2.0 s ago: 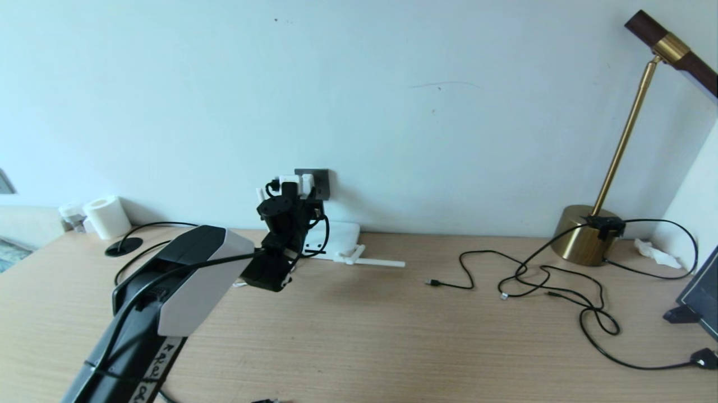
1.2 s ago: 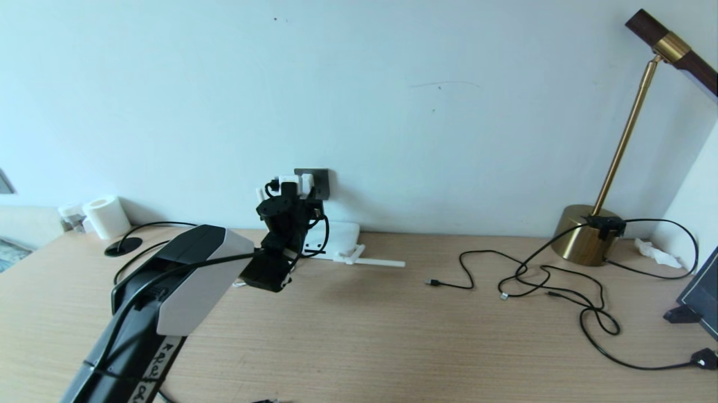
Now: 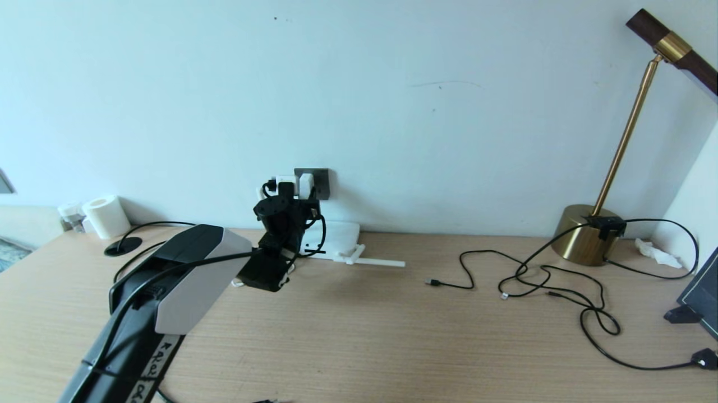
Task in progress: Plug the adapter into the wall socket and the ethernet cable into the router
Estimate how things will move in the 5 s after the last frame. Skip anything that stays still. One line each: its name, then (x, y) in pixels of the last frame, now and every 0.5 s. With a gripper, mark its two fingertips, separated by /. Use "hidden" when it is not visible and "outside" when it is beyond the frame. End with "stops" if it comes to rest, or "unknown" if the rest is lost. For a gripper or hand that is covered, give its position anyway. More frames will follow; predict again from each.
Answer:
robot's left gripper: (289, 190)/(309, 190) (284, 189)/(316, 189) (285, 191)/(322, 191) (268, 198)/(313, 201) (204, 193)/(267, 211) (136, 372)/outside outside (225, 376)/outside (245, 373)/outside (247, 364)/outside (252, 369)/outside

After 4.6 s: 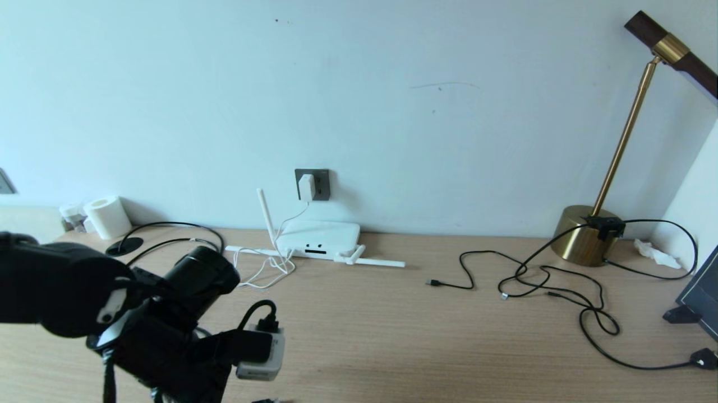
black ethernet cable: (188, 284) (188, 284) (188, 284) (188, 284) (190, 281) (198, 266) (206, 252) (216, 246) (226, 247) (232, 248) (232, 249)
robot's left gripper: (245, 368)/outside (256, 366)/outside (256, 371)/outside (253, 389)/outside outside (275, 324)/(275, 326) (316, 232)/(316, 233) (356, 222)/(356, 224) (380, 215)/(381, 218) (381, 227)/(382, 229) (381, 233)/(381, 235)
robot's right gripper: outside outside outside outside outside outside outside outside (591, 279)/(606, 287) (514, 215)/(532, 245) (497, 209)/(514, 245)

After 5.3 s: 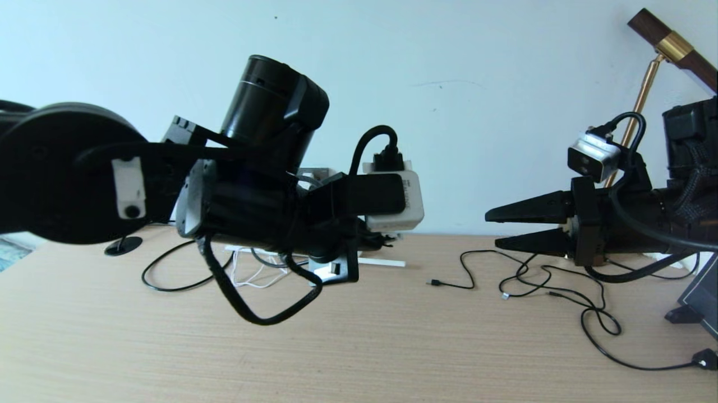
robot's left gripper: (373, 237)/(373, 240) (370, 233)/(370, 236) (371, 225)/(371, 228) (369, 224)/(370, 227) (381, 222)/(382, 225) (381, 226)/(381, 229) (383, 228)/(384, 231) (390, 231)/(391, 234) (390, 229)/(391, 232) (392, 225)/(392, 228) (390, 207)/(396, 241)
robot's right gripper: (491, 209)/(501, 236) (469, 230)/(470, 231) (421, 198)/(434, 225) (402, 200)/(427, 232) (389, 208)/(420, 239) (386, 208)/(420, 239) (397, 218)/(414, 233) (408, 223)/(411, 226) (409, 223)/(412, 226) (407, 225)/(409, 228) (405, 228)/(408, 230)

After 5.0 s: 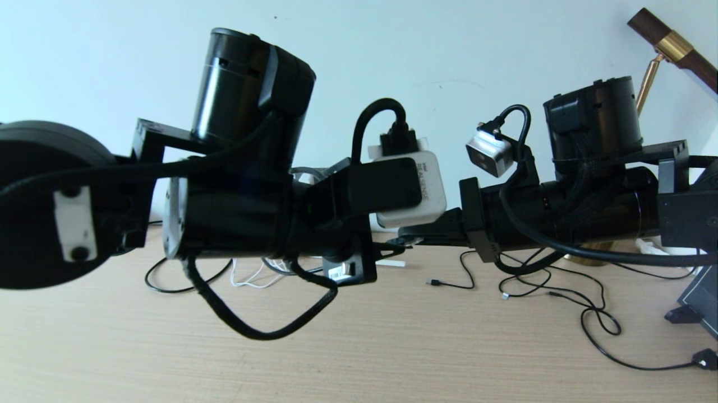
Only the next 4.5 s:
black ethernet cable: (239, 252) (246, 250) (267, 245) (268, 240) (269, 236) stops
robot's left gripper: (390, 207)/(396, 241) (373, 199)/(384, 268) (367, 152)/(393, 230) (392, 132)/(422, 210) (410, 146)/(435, 228) (426, 141)/(451, 228) (428, 132)/(454, 221) (427, 130)/(454, 220) (428, 132)/(455, 221) (432, 148)/(451, 213)
robot's right gripper: (405, 228)/(408, 230) (419, 206)/(421, 210) (471, 191)/(472, 197) (483, 182)/(483, 189) (471, 175)/(471, 182) (469, 175)/(469, 182) (472, 174)/(472, 181) (473, 173)/(473, 180) (468, 175)/(468, 183) (467, 176)/(467, 184)

